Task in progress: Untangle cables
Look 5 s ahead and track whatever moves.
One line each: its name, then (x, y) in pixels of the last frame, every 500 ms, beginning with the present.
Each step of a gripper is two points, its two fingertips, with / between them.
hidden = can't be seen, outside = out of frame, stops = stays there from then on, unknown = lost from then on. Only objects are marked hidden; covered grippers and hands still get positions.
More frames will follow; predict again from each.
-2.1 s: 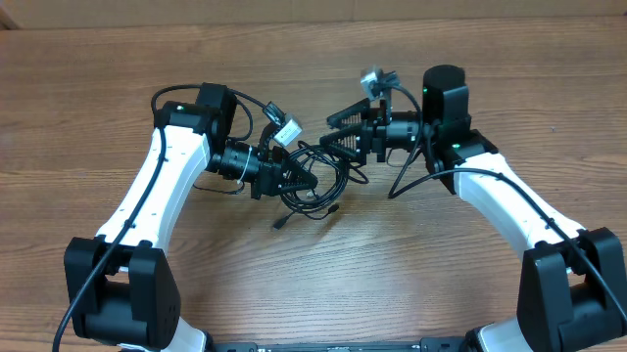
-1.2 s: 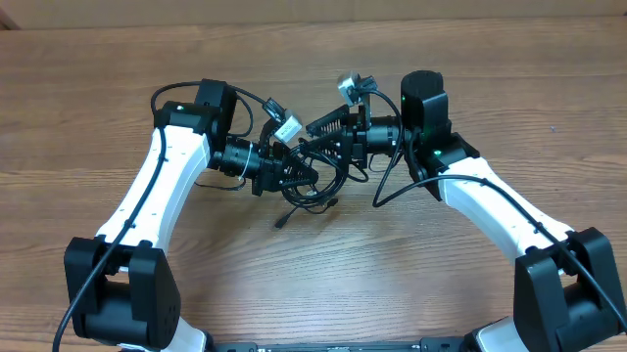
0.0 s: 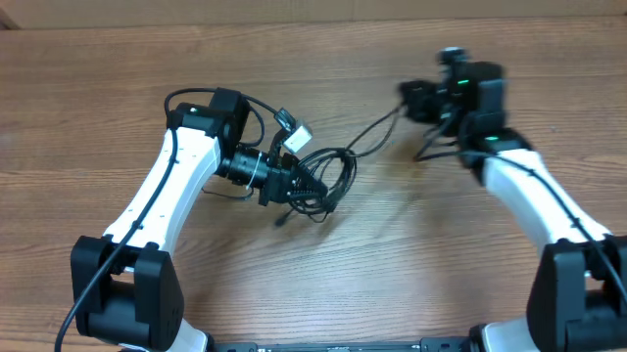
long black cable with silver plugs: (339, 164) (355, 166) (333, 156) (337, 155) (341, 154) (344, 157) (345, 162) (345, 163) (345, 160) stops
short black USB cable: (318, 189) (310, 184) (295, 172) (298, 168) (301, 165) (302, 167) (304, 173) stops
thin black USB cable: (322, 186) (312, 182) (303, 164) (305, 162) (308, 160) (311, 162) (314, 168) (315, 171) stops
robot's left gripper: (326, 193)/(326, 193) (316, 176)/(316, 176) (308, 152)/(308, 152) (311, 145)/(311, 145) (321, 145)/(321, 145) (318, 153)/(318, 153) (327, 159)/(328, 159) (299, 143)/(299, 143) (285, 111)/(286, 111) (319, 153)/(319, 153) (321, 154)/(321, 154)
robot's right gripper: (414, 84)/(414, 84) (465, 83)/(496, 104) (388, 116)/(414, 125) (332, 150)/(346, 154) (330, 172)/(341, 177) (341, 150)/(356, 158) (330, 173)/(330, 174) (323, 192)/(323, 192) (327, 202)/(333, 203) (350, 167)/(373, 171) (335, 172)/(362, 169)

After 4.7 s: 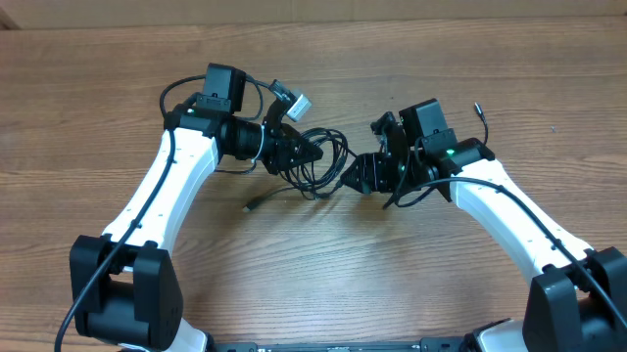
long black cable with silver plugs: (345, 157) (349, 158) (377, 147) (384, 147) (384, 145) (384, 145) (370, 142) (364, 144) (364, 144) (364, 144) (353, 133)
short black USB cable: (306, 172) (308, 178) (335, 190) (345, 202) (346, 200) (346, 198) (330, 189) (331, 189) (331, 189) (331, 189) (327, 171)
thin black USB cable: (315, 170) (317, 175) (346, 176) (350, 189) (351, 188) (349, 186) (327, 168) (329, 166) (329, 166) (329, 167) (318, 144)
robot's left gripper: (321, 153)/(321, 153) (324, 164)/(324, 164) (318, 181)/(324, 198) (295, 142)/(324, 153) (309, 136)/(336, 139) (343, 161)/(344, 161) (320, 130)/(326, 129) (281, 137)/(318, 137) (295, 150)/(324, 155) (306, 173)/(306, 173) (307, 140)/(308, 140)
robot's right gripper: (344, 180)/(367, 179) (340, 158)/(373, 160) (367, 147)/(394, 155) (383, 171)/(423, 180) (391, 139)/(435, 149) (393, 151)/(437, 162) (359, 154)/(401, 159) (348, 170)/(388, 171) (351, 165)/(392, 166) (354, 159)/(396, 160) (351, 145)/(392, 148)

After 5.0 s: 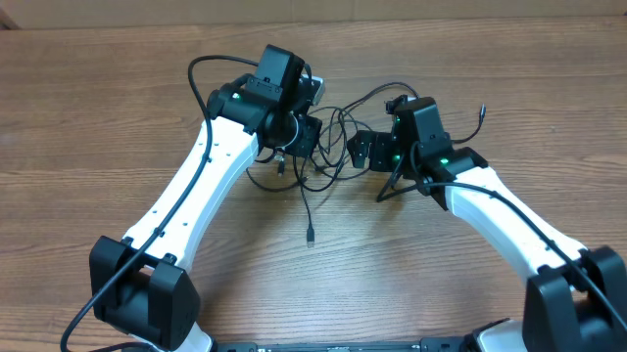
long black cable with silver plugs: (353, 133) (351, 133) (314, 102) (303, 113) (312, 118) (312, 120) (312, 122) (308, 128) (299, 141) (300, 145) (311, 143)
short black USB cable: (327, 171) (333, 169) (395, 152) (428, 154) (432, 151) (421, 146) (421, 141) (461, 140) (553, 141) (587, 163) (586, 165)
thin black USB cable: (318, 144) (315, 140) (306, 104) (250, 108) (247, 114) (255, 122) (257, 127) (255, 130) (252, 133) (252, 132) (263, 133)
robot's left gripper: (307, 140)/(308, 140) (287, 127)/(288, 127) (153, 59)/(153, 59) (144, 65)/(144, 65) (255, 81)/(255, 81) (249, 99)/(249, 99) (253, 114)/(254, 114) (241, 123)/(242, 123) (180, 191)/(181, 191) (185, 206)/(185, 206) (221, 195)/(221, 195)
robot's right gripper: (351, 145)/(392, 148) (379, 170)/(379, 170) (511, 181)/(511, 181) (520, 176)/(534, 195) (440, 153)/(474, 175) (414, 142)/(454, 154) (409, 141)/(443, 149) (473, 122)/(473, 122) outside outside outside

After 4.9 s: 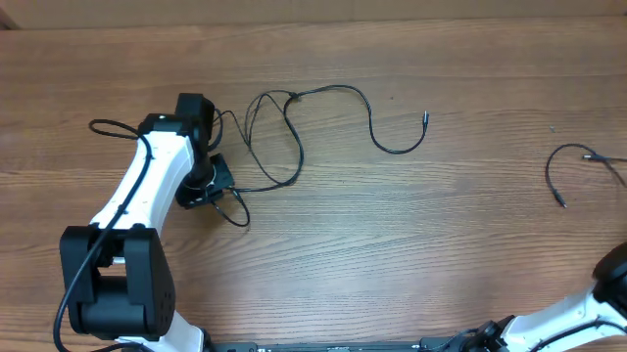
long black cable with silver plugs: (309, 143) (322, 144) (327, 144) (326, 143) (325, 142) (322, 136) (321, 135) (320, 129) (322, 127) (265, 145) (265, 181)
thin black USB cable: (259, 132) (278, 139) (285, 142) (285, 141) (281, 138) (286, 130) (288, 131) (289, 128) (291, 128) (335, 142) (436, 147)
robot's left gripper: (214, 199)/(214, 199) (260, 183)/(260, 183) (265, 177)/(265, 177) (272, 173)/(272, 173) (270, 166)/(270, 166) (266, 154)/(267, 154) (271, 155)/(271, 155) (256, 132)/(257, 132) (255, 129)/(255, 129) (141, 146)/(141, 146) (50, 189)/(50, 188)
robot's right gripper: outside outside outside (467, 102)/(498, 126) (338, 153)/(366, 153) (330, 155)/(360, 160) (332, 154)/(359, 157) (292, 179)/(326, 178) (289, 156)/(292, 156) (378, 135)/(378, 135) (506, 133)/(506, 133)

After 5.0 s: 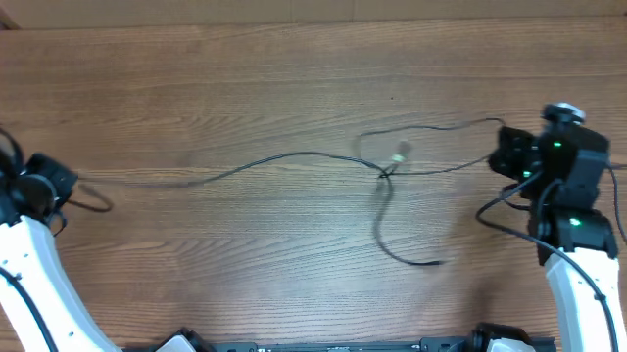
long black cable with silver plugs: (265, 181) (298, 174) (331, 168) (364, 161) (348, 159) (338, 155) (338, 155) (337, 155) (336, 155) (335, 151) (315, 132)
thin black USB cable: (436, 147) (438, 148) (439, 150) (441, 152) (429, 175) (430, 173) (429, 173) (426, 175) (422, 176) (423, 175) (459, 168)
robot's left gripper: (50, 189)/(50, 188) (34, 178)/(34, 177) (201, 97)/(201, 97) (279, 125)/(279, 125) (199, 156)/(222, 139) (238, 110)/(275, 105) (312, 105)/(346, 129) (334, 137)/(334, 137) (323, 136)/(323, 136) (321, 139)/(322, 139) (227, 110)/(228, 110)
robot's right gripper: (506, 133)/(506, 133) (518, 133)/(518, 133) (434, 111)/(434, 111) (462, 64)/(462, 64) (454, 133)/(454, 133) (458, 124)/(459, 124) (457, 128)/(460, 128) (454, 127)/(463, 129) (391, 144)/(428, 154) (400, 166)/(401, 166) (477, 122)/(477, 122)

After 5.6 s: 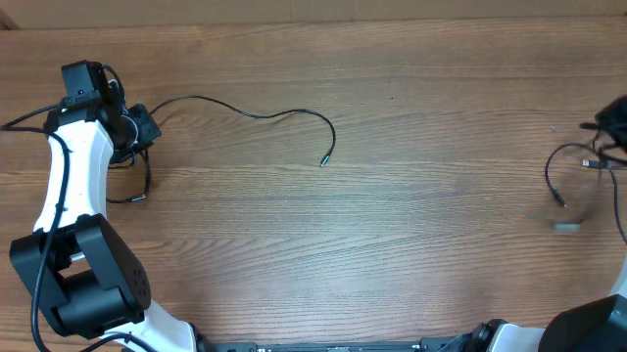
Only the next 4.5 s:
long black cable with silver plugs: (206, 132) (240, 127) (274, 129) (303, 134) (313, 135) (374, 119) (382, 122) (316, 132) (295, 131) (284, 132)
thin black USB cable: (592, 181) (584, 68) (588, 80) (591, 88) (591, 75) stops
robot's left gripper: (149, 138)/(149, 138) (189, 132)/(189, 132) (227, 135)/(227, 135) (257, 140)/(257, 140) (266, 142)/(266, 142) (332, 111)/(332, 112) (315, 90)/(315, 90) (243, 119)/(244, 118) (212, 144)/(243, 113) (181, 137)/(217, 105)
robot's right gripper: (615, 110)/(615, 110) outside outside outside (597, 53)/(622, 86) (557, 70)/(580, 109) (456, 77)/(487, 102) (399, 93)/(435, 108) (387, 138)/(419, 145) (387, 149)/(388, 150)

